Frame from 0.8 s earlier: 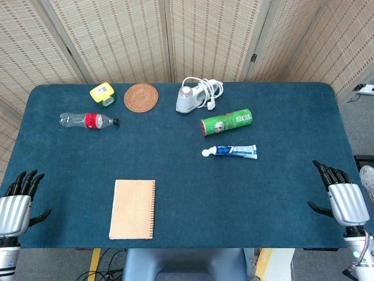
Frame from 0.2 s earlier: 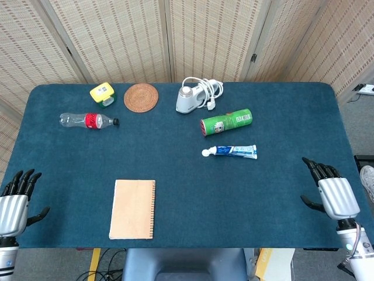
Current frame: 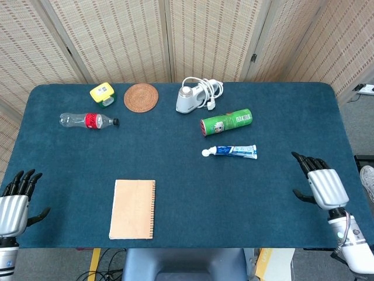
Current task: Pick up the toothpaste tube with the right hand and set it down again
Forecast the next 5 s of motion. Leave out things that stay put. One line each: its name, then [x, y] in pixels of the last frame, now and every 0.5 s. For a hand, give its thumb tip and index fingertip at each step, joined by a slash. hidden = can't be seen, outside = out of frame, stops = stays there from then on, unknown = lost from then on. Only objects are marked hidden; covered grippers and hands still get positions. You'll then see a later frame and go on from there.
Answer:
blue and white toothpaste tube: [231, 152] [231, 152] [231, 152] [231, 152] [231, 152] [230, 151] [219, 155] [203, 164] [186, 172] [171, 174] [158, 173]
left robot hand: [50, 208]/[42, 173] [50, 207]/[42, 174] [48, 208]/[40, 175] [46, 209]/[38, 176] [45, 210]/[36, 177] [45, 209]/[36, 176] [50, 203]/[41, 170] [62, 191]/[54, 157] [75, 166]/[70, 142] [71, 148]/[85, 132] [68, 147]/[99, 128]
right robot hand: [293, 190]/[292, 152] [264, 174]/[257, 140] [243, 166]/[235, 137] [233, 163]/[226, 140] [230, 160]/[225, 143] [230, 158]/[226, 144] [219, 160]/[216, 147] [205, 169]/[202, 156] [189, 177]/[186, 164] [174, 179]/[172, 167] [161, 179]/[159, 166]

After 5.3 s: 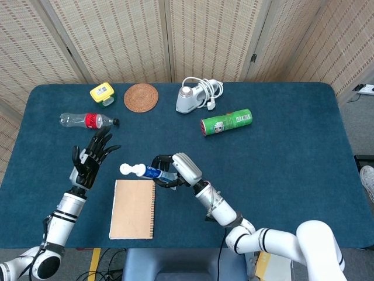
blue and white toothpaste tube: [151, 173] [139, 174] [133, 176] [133, 178] [135, 181] [139, 183] [142, 185] [143, 185] [144, 185] [146, 185] [158, 177]
left robot hand: [75, 146]/[107, 128] [87, 144]/[117, 126] [89, 143]/[119, 125] [95, 146]/[123, 126] [106, 155]/[130, 128] [117, 167]/[138, 133] [125, 176]/[145, 138] [130, 182]/[148, 141] [133, 183]/[149, 141] [131, 180]/[147, 138] [117, 169]/[129, 129]
right robot hand: [154, 179]/[152, 167] [142, 180]/[141, 167] [135, 181]/[134, 168] [132, 182]/[131, 170] [132, 185]/[131, 171] [134, 186]/[134, 172] [136, 187]/[136, 173] [137, 188]/[136, 174] [138, 188]/[137, 174] [140, 188]/[139, 173] [156, 180]/[153, 167]

